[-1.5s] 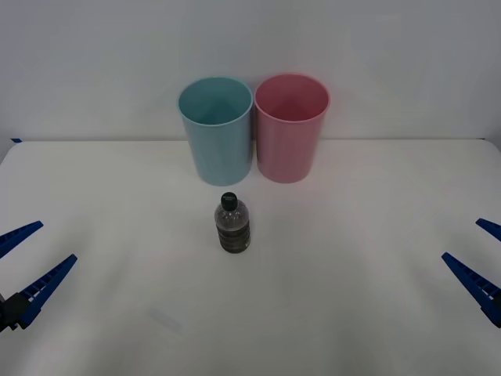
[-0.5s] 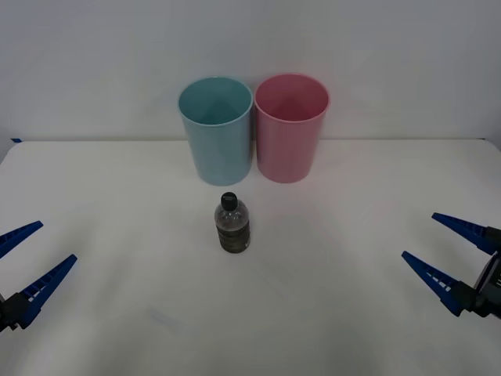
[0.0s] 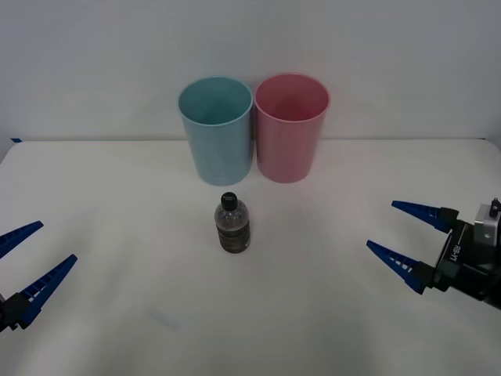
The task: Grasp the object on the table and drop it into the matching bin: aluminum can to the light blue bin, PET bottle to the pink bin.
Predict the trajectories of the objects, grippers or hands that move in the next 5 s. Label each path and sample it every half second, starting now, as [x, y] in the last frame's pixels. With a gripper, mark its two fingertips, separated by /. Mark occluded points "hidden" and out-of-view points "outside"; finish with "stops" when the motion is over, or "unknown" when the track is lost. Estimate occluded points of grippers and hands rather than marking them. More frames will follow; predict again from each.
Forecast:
PET bottle with black cap: [233, 224] [233, 224] [233, 224] [233, 224] [233, 224] [233, 224] [233, 224] [233, 224] [245, 217] [273, 203] [301, 188]
robot's right gripper: [372, 243]/[395, 207] [345, 236]/[364, 200] [285, 248]/[305, 211] [261, 249]/[284, 212] [244, 249]/[266, 214] [221, 247]/[244, 213] [214, 244]/[237, 210] [221, 231]/[229, 220] [226, 228]/[231, 221] [252, 216]/[257, 209] [282, 192]/[288, 186]

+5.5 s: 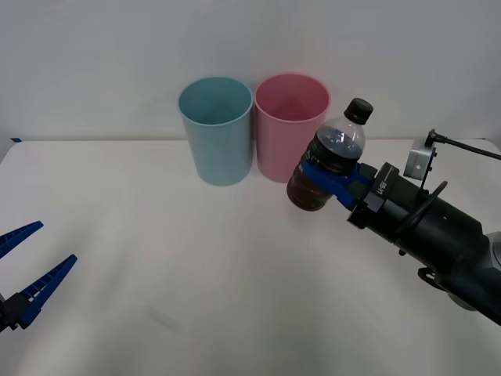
PET bottle with black cap: [327, 157] [344, 99] [332, 50] [322, 47] [313, 44] [305, 67] [298, 109] [294, 136] stops
robot's right gripper: [310, 158]/[315, 153] [323, 101]/[329, 96] [313, 52]/[320, 46] [297, 42]/[304, 37] [296, 45]/[303, 41] [279, 53]/[308, 35] [273, 56]/[308, 33] [293, 74]/[325, 50] [330, 128]/[355, 95] [361, 182]/[384, 140] [398, 227]/[418, 178]

